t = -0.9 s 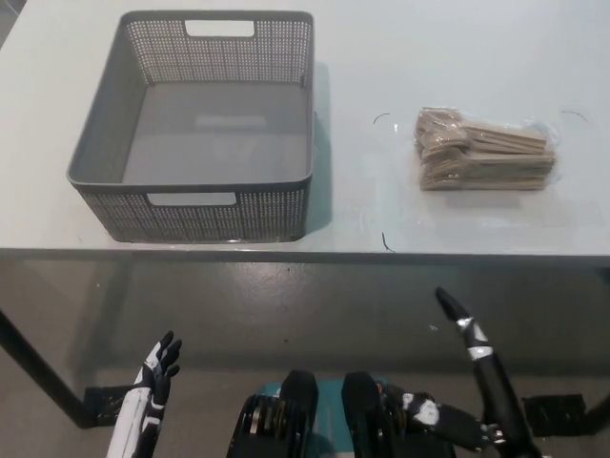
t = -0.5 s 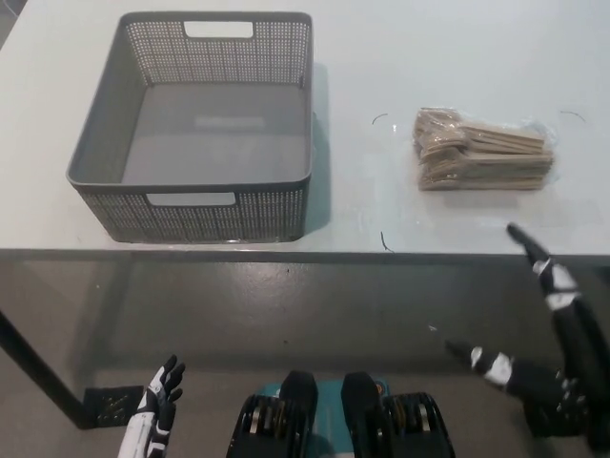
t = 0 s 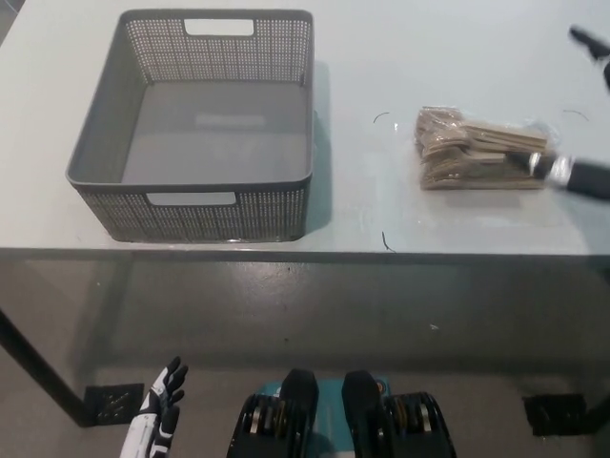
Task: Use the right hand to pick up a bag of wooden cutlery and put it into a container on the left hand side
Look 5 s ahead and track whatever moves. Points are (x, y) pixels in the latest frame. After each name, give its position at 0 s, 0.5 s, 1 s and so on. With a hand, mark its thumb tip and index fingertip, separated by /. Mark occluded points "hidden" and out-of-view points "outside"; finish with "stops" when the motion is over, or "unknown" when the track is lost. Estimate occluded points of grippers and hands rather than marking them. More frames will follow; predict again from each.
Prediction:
left robot hand: (176, 407)/(178, 358) (186, 412)/(191, 363) (185, 409)/(192, 359) (184, 408)/(191, 357) (184, 405)/(194, 355) (185, 406)/(195, 356) (186, 401)/(197, 350) (187, 400)/(200, 349) (187, 398)/(199, 348) (187, 393)/(198, 341) (186, 387)/(198, 335)
right robot hand: (506, 156)/(572, 31) (506, 41)/(558, 0) (473, 90)/(489, 20) (461, 135)/(471, 71) (481, 154)/(490, 94) (494, 151)/(502, 93) (495, 152)/(504, 97) (478, 166)/(487, 113) (462, 184)/(475, 130) (462, 182)/(474, 132) (465, 166)/(478, 116)

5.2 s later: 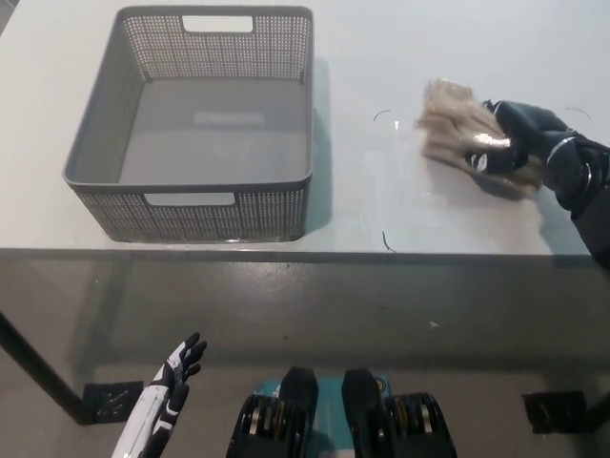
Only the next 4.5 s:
clear bag of wooden cutlery: (479, 139) (485, 44) (438, 4) (299, 10) (227, 23) (200, 79) (186, 149) stops
left robot hand: (186, 385)/(198, 333) (183, 379)/(195, 327) (183, 379)/(194, 327) (183, 379)/(195, 327) (185, 376)/(198, 325) (188, 373)/(200, 322) (190, 370)/(202, 318) (191, 368)/(203, 315) (191, 369)/(203, 317) (187, 364)/(198, 313)
right robot hand: (466, 158)/(479, 108) (463, 50)/(498, 2) (411, 0)/(444, 0) (270, 3)/(300, 0) (199, 12)/(226, 0) (191, 32)/(217, 0) (247, 29)/(278, 0) (342, 53)/(377, 26) (399, 187)/(438, 90) (409, 315)/(445, 216)

